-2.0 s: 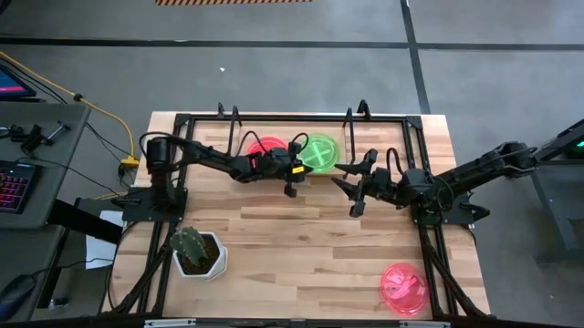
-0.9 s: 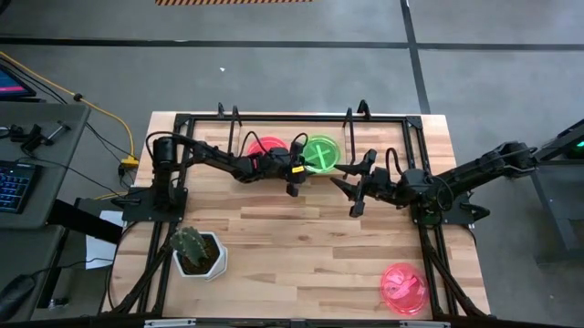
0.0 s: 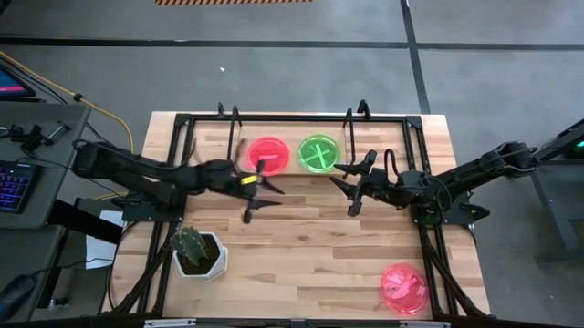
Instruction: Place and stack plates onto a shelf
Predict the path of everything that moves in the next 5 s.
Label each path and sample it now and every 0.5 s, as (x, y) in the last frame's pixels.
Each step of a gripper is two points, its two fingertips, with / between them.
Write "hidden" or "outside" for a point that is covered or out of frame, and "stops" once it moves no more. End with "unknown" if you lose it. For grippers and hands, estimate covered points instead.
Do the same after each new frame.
pink translucent plate: (403, 289) (403, 289) (403, 289) (403, 289) (403, 289) (395, 284) (357, 262) (343, 241) (343, 241) (341, 241) (334, 245)
robot's left gripper: (285, 194)/(283, 203) (266, 187)/(264, 195) stops
robot's right gripper: (330, 177)/(334, 167) (330, 177)/(333, 167) (328, 183)/(331, 173) (351, 246)/(353, 240) (389, 289)/(395, 286) (397, 292)/(404, 288) (349, 259)/(354, 254) (334, 238)/(337, 230) (363, 233)/(369, 229) (356, 236)/(362, 232) (354, 238)/(355, 237)

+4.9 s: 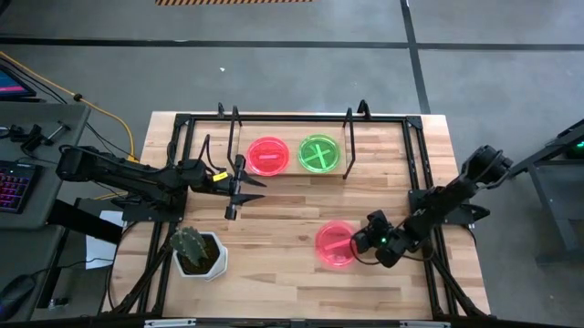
pink translucent plate: (337, 244) (323, 250) (301, 216) (286, 159) (270, 148) (268, 152) (267, 156) stops
robot's left gripper: (267, 187)/(266, 196) (263, 179)/(263, 188) (257, 176)/(257, 185) (255, 177)/(254, 186) (248, 186)/(247, 195) (249, 186)/(247, 196) (249, 186)/(247, 195) (250, 187)/(248, 196) (257, 177)/(257, 186) (253, 170)/(253, 172) (249, 183)/(249, 183)
robot's right gripper: (353, 238)/(356, 236) (340, 237)/(341, 237) (321, 207)/(321, 207) (305, 151)/(305, 151) (286, 137)/(286, 137) (282, 138)/(282, 138) (280, 142)/(282, 141) (285, 145)/(291, 139) (317, 160)/(321, 151) (340, 169)/(343, 159) (365, 169)/(366, 168)

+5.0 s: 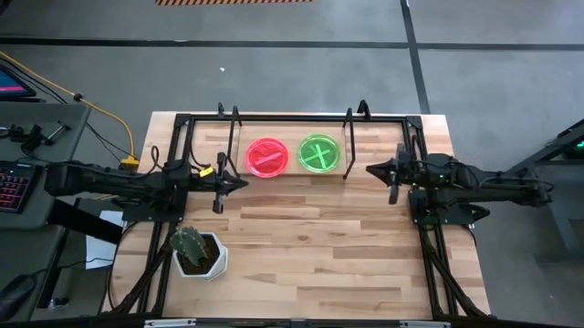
robot's left gripper: (249, 183)/(249, 183) (240, 192)/(240, 192) (234, 199)/(234, 199) (234, 196)/(234, 196) (234, 196)/(234, 196) (234, 196)/(234, 196) (226, 193)/(226, 193) (229, 199)/(229, 199) stops
robot's right gripper: (365, 169)/(366, 168) (371, 170)/(371, 170) (371, 175)/(371, 175) (361, 187)/(361, 187) (361, 193)/(361, 193) (361, 194)/(361, 194) (365, 190)/(365, 190) (369, 185)/(369, 185) stops

